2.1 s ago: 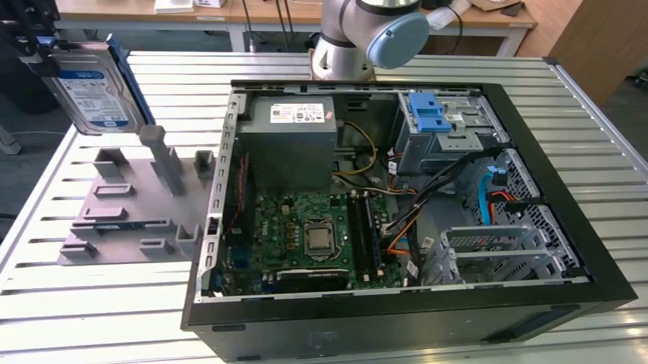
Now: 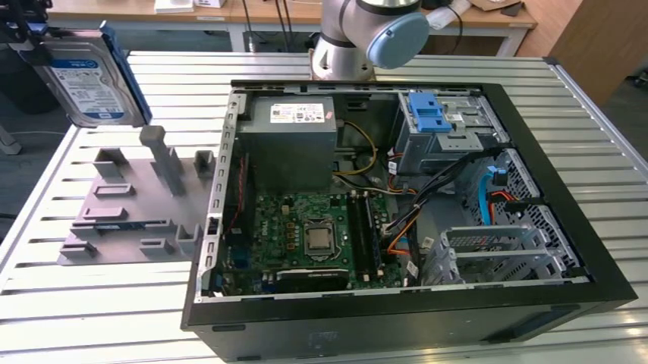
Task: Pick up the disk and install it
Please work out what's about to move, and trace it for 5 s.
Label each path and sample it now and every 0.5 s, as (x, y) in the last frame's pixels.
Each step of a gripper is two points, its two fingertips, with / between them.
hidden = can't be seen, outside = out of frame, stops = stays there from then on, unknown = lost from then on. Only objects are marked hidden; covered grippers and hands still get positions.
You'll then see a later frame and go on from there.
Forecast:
hard disk in blue caddy: (92, 77) (90, 74) (89, 70) (87, 67) (85, 64) (82, 60) (80, 56) (78, 53) (75, 50) (73, 46) (71, 41)
gripper: (53, 52)/(44, 64) (51, 49)/(42, 61) (49, 45)/(39, 57) (46, 41)/(36, 53) (44, 36)/(33, 48) (41, 32)/(30, 44) (38, 28)/(28, 40) (36, 24)/(25, 36) (33, 20)/(22, 31) (30, 15)/(19, 27) (27, 10)/(16, 22)

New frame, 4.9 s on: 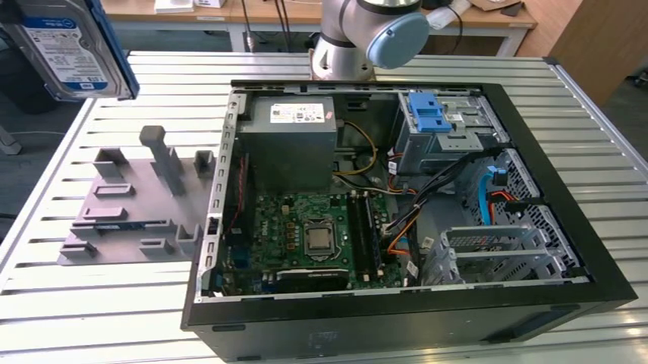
hard disk in blue caddy: (71, 42) (69, 38) (66, 34) (63, 28) (60, 23) (57, 17) (56, 13) (58, 13) (59, 12) (63, 12) (69, 12)
gripper: (28, 11)/(16, 23) (25, 6)/(13, 18) (21, 1)/(9, 12) outside/(5, 6) outside outside outside outside outside outside outside

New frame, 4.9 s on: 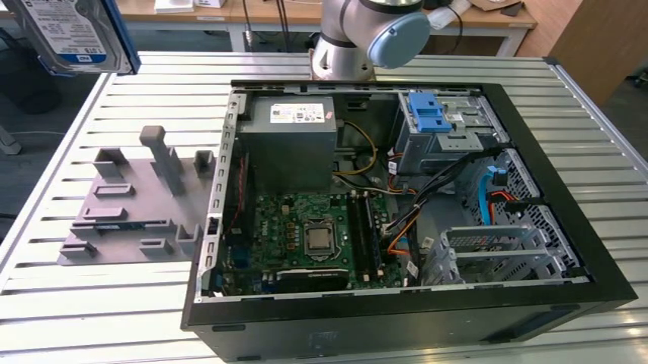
hard disk in blue caddy: (68, 12) (72, 13) (75, 13) (79, 14) (83, 15) (86, 16) (89, 19) (91, 23) (96, 26) (102, 28) (107, 29)

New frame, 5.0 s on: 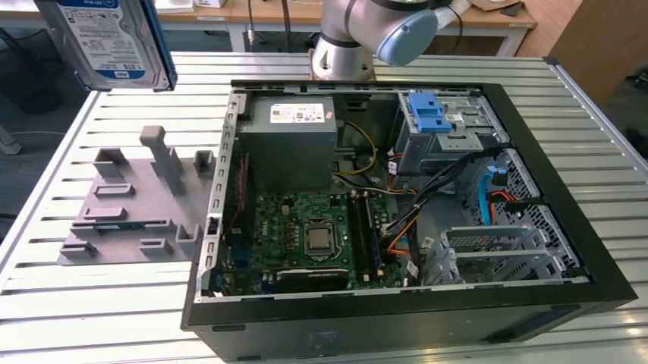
hard disk in blue caddy: (107, 29) (114, 30) (122, 31) (131, 31) (139, 32) (148, 33) (157, 34) (165, 34) (173, 35) (181, 36) (189, 36)
gripper: outside outside/(60, 1) outside/(69, 2) outside/(80, 3) outside/(91, 4) outside/(101, 5) outside/(111, 5) outside/(120, 6) outside/(130, 7) outside/(139, 8) outside/(148, 8)

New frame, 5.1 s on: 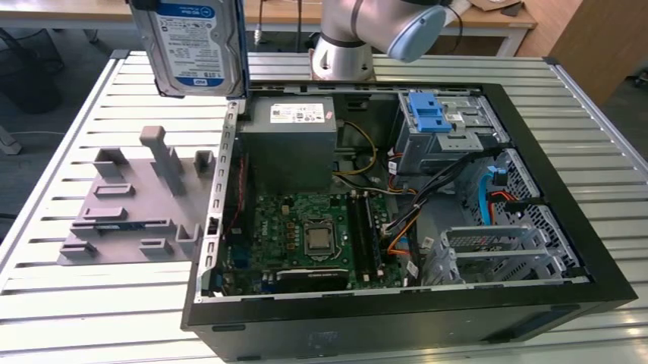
hard disk in blue caddy: (190, 36) (198, 37) (204, 38) (211, 40) (216, 40) stops
gripper: outside/(150, 9) outside/(159, 10) outside/(167, 11) outside/(173, 11) outside/(178, 12) stops

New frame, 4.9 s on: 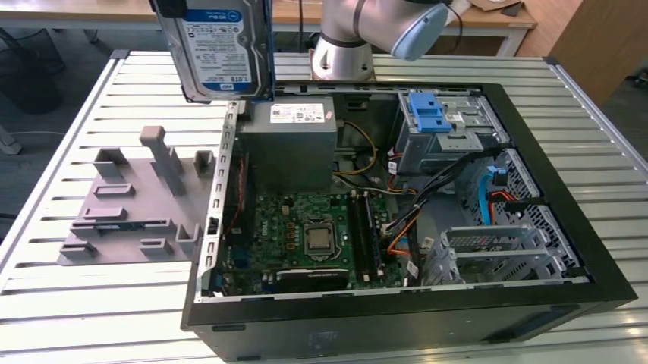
hard disk in blue caddy: (216, 41) (218, 45) (223, 47) (226, 47) (229, 47) (232, 48) (235, 49) (237, 50) (240, 51) (242, 52) (245, 53)
gripper: (182, 2)/(177, 15) (183, 5)/(178, 19) (189, 7)/(184, 21) (193, 7)/(188, 22) (196, 8)/(191, 22) (199, 8)/(194, 23) (202, 9)/(197, 24) (204, 10)/(200, 24) (206, 11)/(202, 25) (209, 11)/(204, 26) (212, 12)/(207, 27)

